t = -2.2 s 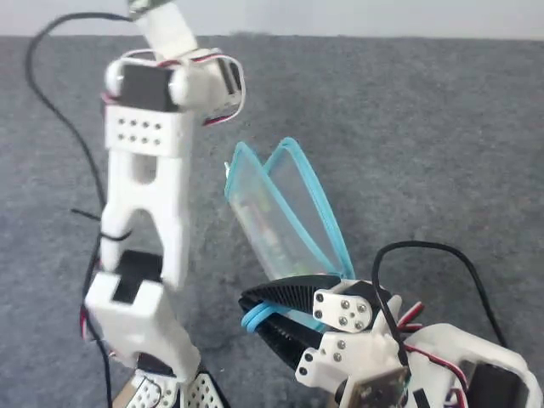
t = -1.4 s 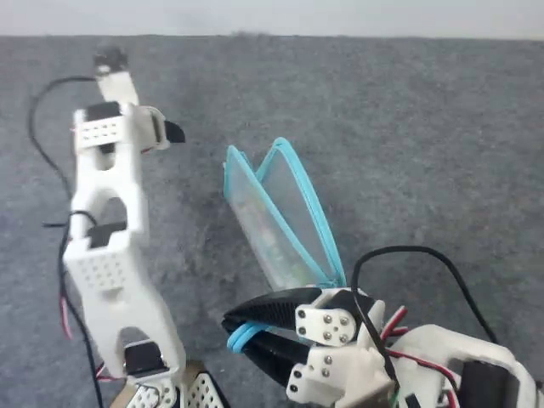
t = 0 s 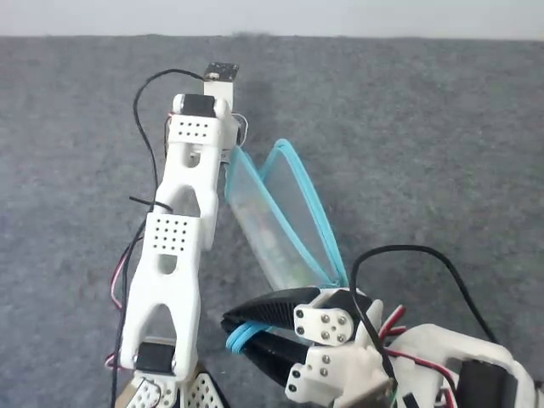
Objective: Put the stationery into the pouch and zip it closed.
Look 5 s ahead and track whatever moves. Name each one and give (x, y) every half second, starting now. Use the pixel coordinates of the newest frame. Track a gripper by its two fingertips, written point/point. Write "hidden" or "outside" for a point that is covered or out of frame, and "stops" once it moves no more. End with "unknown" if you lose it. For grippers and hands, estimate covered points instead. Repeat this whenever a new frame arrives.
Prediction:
blue mesh zipper pouch: (289, 236) (289, 245) (281, 254) (265, 262) (255, 270) (247, 277) (250, 279) (258, 280) (269, 285) (274, 287) (272, 288)
green and black marker: (272, 247) (282, 249) (285, 252) (275, 255) (263, 259) (252, 262) (255, 263) (267, 268) (281, 271) (287, 272) hidden
pink-capped glue pen: (272, 250) (275, 256) (275, 259) (273, 260) (271, 262) (269, 264) (271, 265) (284, 264) (300, 265) stops
left gripper: (217, 161)/(228, 161) (178, 141)/(191, 139) (154, 144)/(194, 130) (161, 171)/(239, 145) (181, 184)/(253, 166) (192, 197)/(257, 187) (177, 210)/(233, 207) (195, 219)/(248, 216) (211, 229)/(256, 228) (217, 232)/(259, 230) (208, 228)/(247, 223)
right gripper: (221, 324)/(224, 315) (212, 320)/(215, 312) (200, 313)/(202, 305) (188, 306)/(190, 297) (187, 305)/(189, 296) (186, 304)/(188, 296) (187, 305)/(188, 297) (189, 309)/(192, 301) (191, 311)/(193, 303) (201, 295)/(204, 286) (214, 263)/(217, 253)

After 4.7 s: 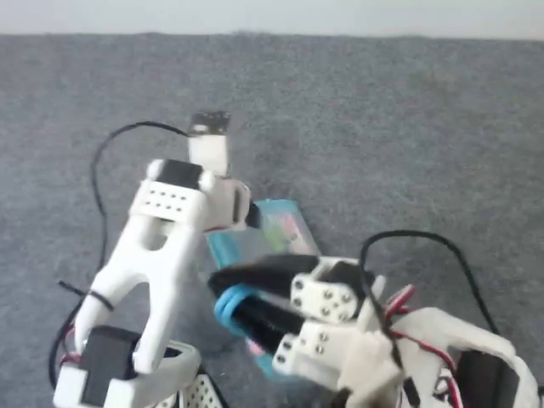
blue mesh zipper pouch: (274, 287) (271, 289) (271, 289) (271, 286) (275, 285) (277, 284) (281, 282) (288, 279) (292, 277) (306, 272) (320, 268)
green and black marker: (287, 272) hidden hidden hidden (283, 270) (285, 269) (286, 268) (289, 266) (292, 265) (298, 269) (310, 270)
pink-capped glue pen: (306, 265) (301, 265) (301, 265) hidden (303, 269) (304, 269) (305, 268) (307, 267) (306, 267) (315, 269) (319, 269)
left gripper: (217, 231)/(260, 227) (202, 226)/(239, 221) (225, 233)/(263, 229) (208, 207)/(221, 204) (191, 187)/(203, 184) (199, 185)/(211, 183) (213, 190)/(238, 184) (223, 194)/(268, 182) (216, 194)/(260, 178) (255, 191)/(305, 190) (269, 189)/(324, 186)
right gripper: (208, 285)/(211, 275) (218, 248)/(221, 239) (213, 247)/(217, 238) (252, 218)/(258, 208) (320, 200)/(326, 191) (342, 203)/(348, 195) (354, 209)/(361, 201) (373, 210)/(380, 203) (386, 205)/(394, 199) (398, 202)/(405, 196) (398, 202)/(405, 196)

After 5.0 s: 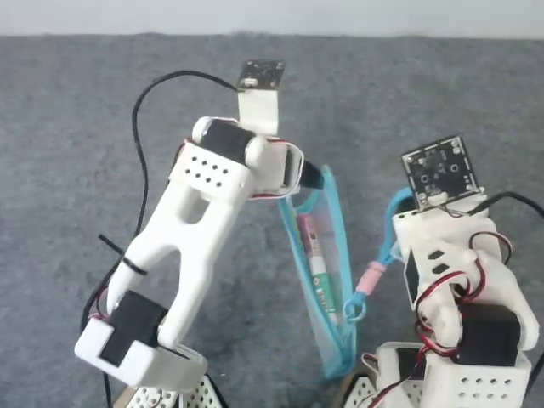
blue mesh zipper pouch: (320, 268) (313, 272) (280, 283) (283, 282) (285, 281) (289, 281) (293, 282) (297, 284) (295, 285) (286, 288) (279, 291)
green and black marker: (310, 270) (303, 267) (287, 267) (288, 267) (288, 267) hidden hidden hidden hidden hidden hidden
pink-capped glue pen: (319, 269) (317, 269) (305, 269) (307, 269) (308, 269) (309, 270) (310, 271) (312, 272) (312, 272) hidden (293, 279)
left gripper: (269, 189)/(324, 186) (265, 187)/(326, 181) (262, 182)/(330, 167) (243, 188)/(308, 175) (224, 195)/(287, 182) (226, 206)/(277, 197) (244, 220)/(276, 216) (262, 235)/(276, 236) (266, 239)/(276, 241) stops
right gripper: (398, 202)/(405, 196) (357, 214)/(364, 207) (343, 218)/(349, 212) (352, 215)/(359, 208) (362, 211)/(369, 204) (360, 208)/(367, 201) (350, 205)/(357, 198) (340, 203)/(346, 196) (292, 165)/(301, 156) (236, 142)/(250, 132) (222, 122)/(235, 112)

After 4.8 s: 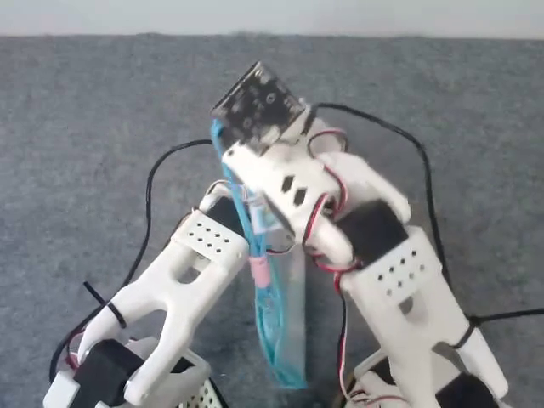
blue mesh zipper pouch: (279, 291) (279, 291) (280, 291) (273, 288) (251, 270) (241, 260) (229, 248) (208, 231) stops
green and black marker: hidden hidden hidden hidden (260, 265) hidden hidden hidden hidden (203, 219) (203, 219)
pink-capped glue pen: (293, 279) (293, 279) (293, 279) (287, 277) (275, 263) hidden hidden (217, 212) stops
left gripper: (265, 239)/(275, 241) (265, 239)/(275, 241) (265, 239)/(275, 241) (263, 239)/(273, 240) (233, 223)/(242, 222) (218, 211)/(227, 209) (202, 200)/(211, 198) (178, 182)/(186, 178) (175, 179)/(184, 175) stops
right gripper: (217, 132)/(230, 122) (229, 106)/(241, 97) (242, 81)/(252, 73) (238, 86)/(251, 75) (190, 151)/(219, 121) (176, 215)/(209, 158) (203, 264)/(230, 211) (208, 293)/(232, 241) (209, 307)/(224, 258) (207, 317)/(215, 272) (202, 319)/(210, 276)

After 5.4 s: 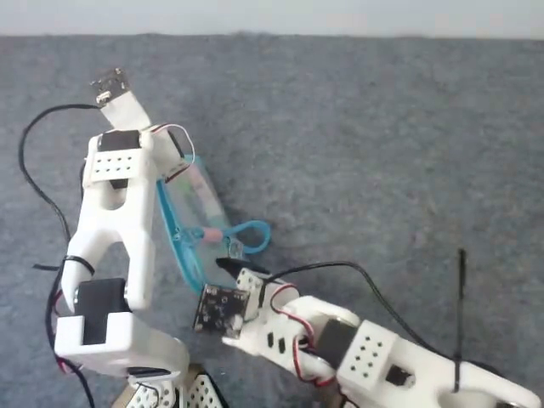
blue mesh zipper pouch: (206, 229) (223, 223) (231, 223) (240, 223) (247, 223) (251, 223) (251, 222) (250, 222) (242, 226) (229, 228) (225, 226)
green and black marker: (205, 218) (217, 212) hidden hidden hidden hidden hidden hidden hidden hidden hidden
pink-capped glue pen: (215, 212) (225, 208) (232, 211) (239, 213) (246, 215) (250, 217) (250, 216) (250, 215) (243, 216) (231, 215) (228, 216)
left gripper: (175, 178)/(184, 173) (177, 178)/(185, 173) (184, 179)/(192, 175) (191, 181)/(199, 177) (197, 182)/(206, 178) (200, 182)/(208, 178) (200, 182)/(209, 178) (195, 183)/(204, 180) (180, 191)/(190, 189) (164, 197)/(180, 196) (176, 193)/(219, 199)
right gripper: (204, 302)/(216, 261) (231, 262)/(244, 241) (233, 259)/(244, 244) (235, 257)/(244, 246) (240, 254)/(247, 247) (253, 253)/(260, 245) (256, 253)/(262, 245) (258, 250)/(265, 243) (259, 256)/(265, 248) stops

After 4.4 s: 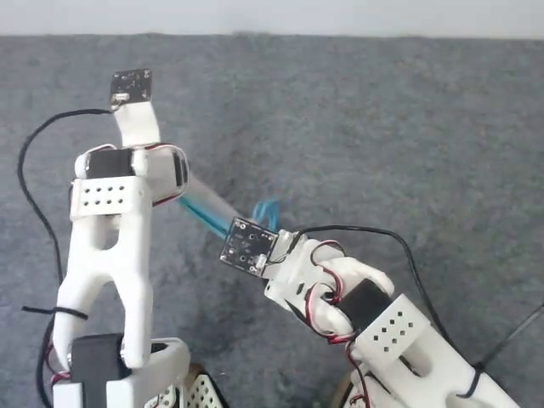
blue mesh zipper pouch: (230, 228) (226, 227) (222, 225) (221, 225) (222, 223) (226, 222) (231, 221) (259, 225) (272, 226) (276, 229) (276, 229)
green and black marker: hidden hidden (217, 230) (217, 230) hidden hidden hidden (251, 242) (259, 239) (262, 241) hidden
pink-capped glue pen: (231, 215) (229, 216) (227, 217) hidden hidden hidden (228, 226) (260, 233) (270, 229) (273, 231) hidden
left gripper: (162, 198)/(173, 196) (174, 194)/(212, 199) (186, 190)/(251, 202) (211, 197)/(270, 232) (224, 207)/(251, 230) (183, 177)/(198, 188) (128, 139)/(138, 140) (134, 161)/(144, 162) (158, 184)/(167, 185) (171, 186)/(180, 188) (171, 186)/(180, 188)
right gripper: (257, 259)/(263, 252) (257, 260)/(263, 252) (257, 260)/(263, 252) (258, 260)/(264, 252) (257, 261)/(263, 253) (263, 254)/(269, 246) (270, 245)/(276, 237) (298, 232)/(303, 224) (314, 226)/(321, 218) (274, 247)/(293, 217) (225, 212)/(245, 183)

